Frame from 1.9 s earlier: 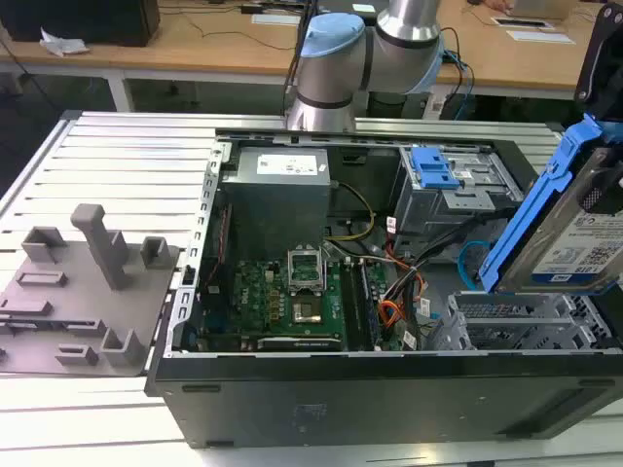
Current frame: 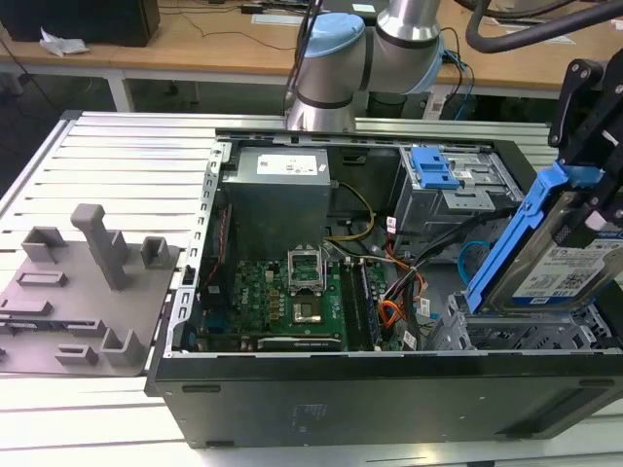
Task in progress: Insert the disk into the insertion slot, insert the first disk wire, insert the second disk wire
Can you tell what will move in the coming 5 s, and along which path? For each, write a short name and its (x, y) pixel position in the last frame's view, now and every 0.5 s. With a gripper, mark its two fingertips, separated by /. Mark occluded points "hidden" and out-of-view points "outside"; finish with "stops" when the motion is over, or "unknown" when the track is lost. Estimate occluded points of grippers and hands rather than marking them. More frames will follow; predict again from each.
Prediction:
hard disk in blue caddy: (565, 245) (559, 249) (553, 253) (548, 258) (544, 262) (540, 267) (536, 272) (528, 283) (517, 299) (505, 316) (496, 329)
gripper: (550, 209)/(567, 235) (537, 217)/(553, 242) (535, 219)/(550, 244) (530, 225)/(545, 250) (526, 232)/(540, 257) (522, 238)/(536, 262) (519, 242)/(533, 266) (516, 246)/(530, 270) (515, 248)/(528, 272) stops

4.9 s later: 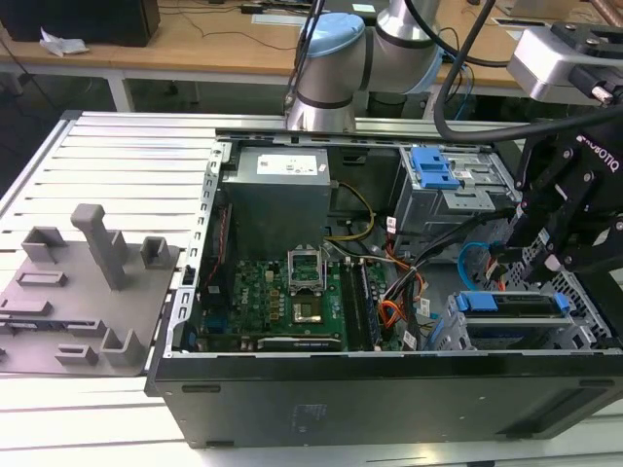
gripper: (514, 247)/(528, 274) (514, 246)/(529, 275) (520, 260)/(521, 261) (520, 260)/(521, 261) (530, 260)/(530, 260) (529, 263)/(529, 263) (526, 267)/(526, 268) (524, 270)/(525, 270) (522, 274)/(522, 274) (518, 278)/(519, 279) (520, 283)/(520, 284)

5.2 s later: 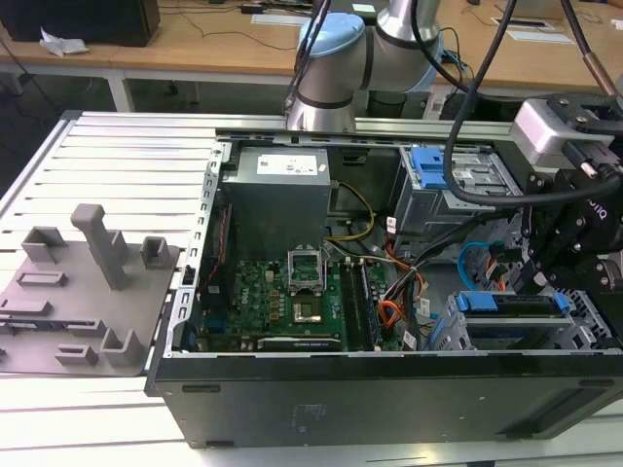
gripper: (521, 286)/(521, 286) (521, 287)/(521, 288) (521, 287)/(521, 288) (524, 287)/(524, 288) (532, 283)/(533, 283) (538, 276)/(538, 276) (535, 269)/(542, 283) (526, 254)/(538, 276) (513, 240)/(524, 260) (505, 242)/(515, 261) (502, 245)/(512, 265)

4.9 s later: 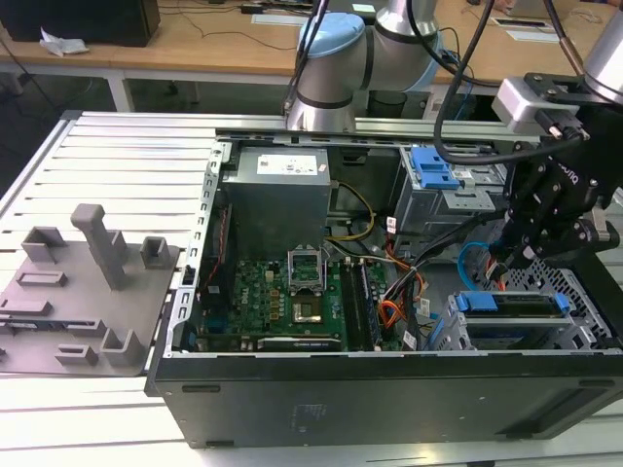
red and orange disk power wire: (495, 273) (494, 272) (495, 271) (498, 270) (501, 273) (504, 275) (508, 277) (509, 278) stops
gripper: (502, 245)/(512, 265) (504, 249)/(510, 262) (506, 253)/(508, 258) (509, 253)/(512, 258) (514, 253)/(517, 258) (518, 260)/(521, 265) (524, 270)/(526, 275) (528, 280)/(531, 285) (532, 286)/(535, 291) stops

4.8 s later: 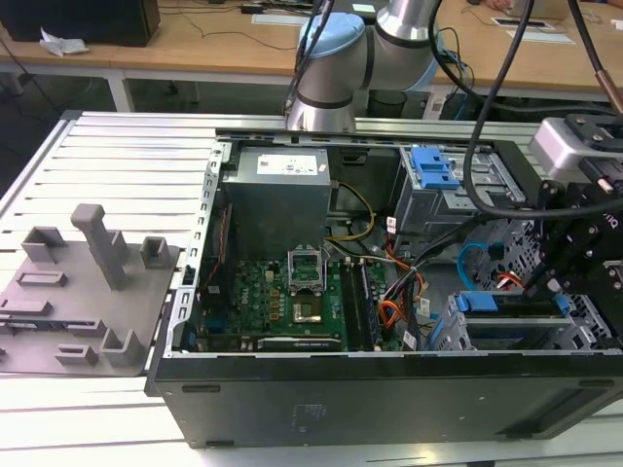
gripper: (531, 288)/(534, 294) (533, 288)/(536, 293) (532, 288)/(535, 293) (530, 291)/(533, 297) (530, 291)/(533, 297) (530, 287)/(536, 299) (540, 274)/(546, 285) (551, 269)/(551, 270) (550, 269)/(550, 270) (540, 269)/(540, 270) (525, 270)/(525, 270)

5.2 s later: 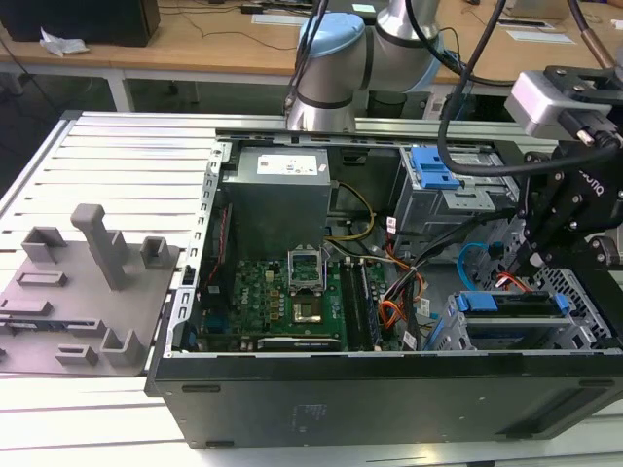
gripper: (520, 270)/(520, 270) (515, 270)/(515, 270) (515, 270)/(515, 270) (514, 270)/(515, 270) (511, 264)/(518, 277) (516, 254)/(525, 271) (510, 242)/(518, 257) (497, 241)/(505, 257) (489, 244)/(497, 259) (489, 245)/(496, 259) (492, 249)/(494, 254)

